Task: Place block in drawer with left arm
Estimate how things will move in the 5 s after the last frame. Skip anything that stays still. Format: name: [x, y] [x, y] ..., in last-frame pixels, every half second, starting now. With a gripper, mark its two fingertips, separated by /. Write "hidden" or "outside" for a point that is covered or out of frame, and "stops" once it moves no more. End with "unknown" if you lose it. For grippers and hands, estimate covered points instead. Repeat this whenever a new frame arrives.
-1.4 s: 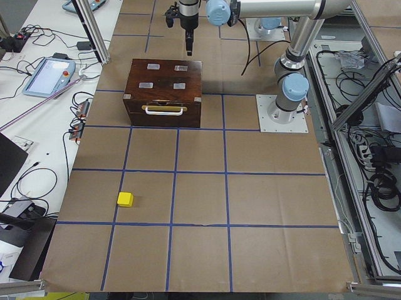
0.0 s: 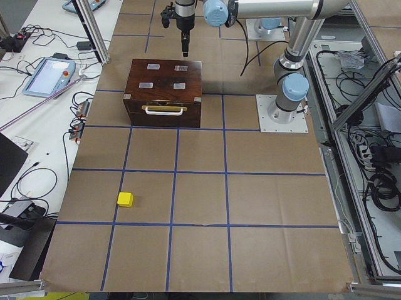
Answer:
robot's left gripper: [186, 57]/[186, 44] [180, 64]/[180, 50] [175, 81]/[176, 66] [170, 100]/[171, 82] [163, 112]/[164, 93] [163, 115]/[164, 96] [164, 119]/[165, 100] [164, 122]/[165, 104] [163, 124]/[165, 106] [163, 127]/[164, 108] [162, 129]/[163, 111]

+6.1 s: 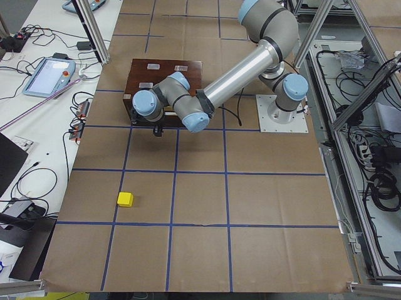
wooden drawer with white handle: [164, 101] [163, 105] [163, 108] [163, 112] [162, 116] [162, 120] stops
robot's left gripper: [162, 131]/[163, 113] [161, 136]/[162, 118] [161, 144]/[163, 125] [161, 147]/[163, 129] [162, 154]/[164, 135] [162, 158]/[164, 139] [163, 164]/[165, 144] [157, 163]/[159, 143] [145, 172]/[149, 152] [127, 192]/[132, 171] [118, 204]/[123, 182]

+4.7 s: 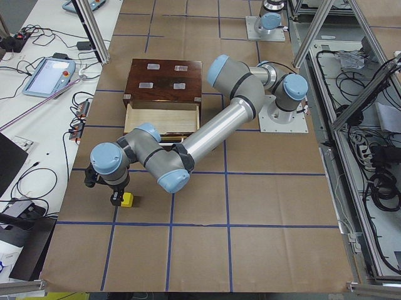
yellow block: [125, 199] [125, 199] [125, 199] [125, 199] [124, 199] [126, 196] [132, 184] [140, 171] [149, 157] [161, 136] [170, 119]
robot's left gripper: [122, 199]/[127, 177] [117, 207]/[123, 186] [121, 209]/[126, 188] [124, 209]/[128, 190] [125, 207]/[127, 194] [124, 202]/[126, 190] [130, 191]/[133, 179] [138, 176]/[140, 163] [149, 164]/[150, 151] [163, 145]/[163, 133] [170, 123]/[170, 112]

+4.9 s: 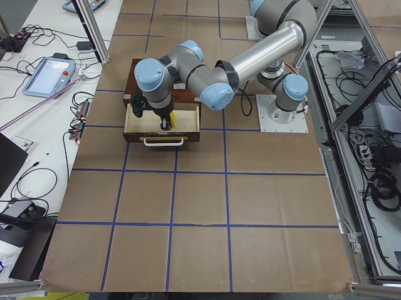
yellow block: [170, 120] [169, 115] [169, 109] [168, 106] [168, 109] [169, 116] [168, 115] stops
robot's left gripper: [170, 128]/[169, 116] [171, 110]/[171, 100] [170, 109]/[170, 99] [170, 112]/[170, 103] [169, 116]/[169, 106] [169, 116]/[169, 106] [168, 118]/[168, 102] [167, 113]/[167, 97] [172, 100]/[171, 84] [176, 81]/[174, 66] [182, 63]/[180, 49]

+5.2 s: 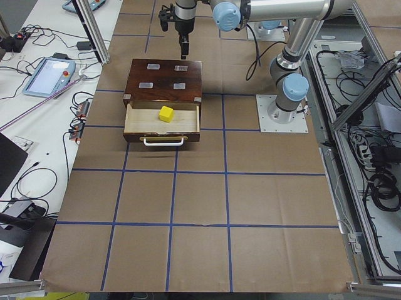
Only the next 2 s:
robot's left gripper: [183, 59]/[181, 45] [187, 55]/[186, 42] [190, 56]/[189, 43] [191, 54]/[192, 42] [191, 53]/[193, 41]

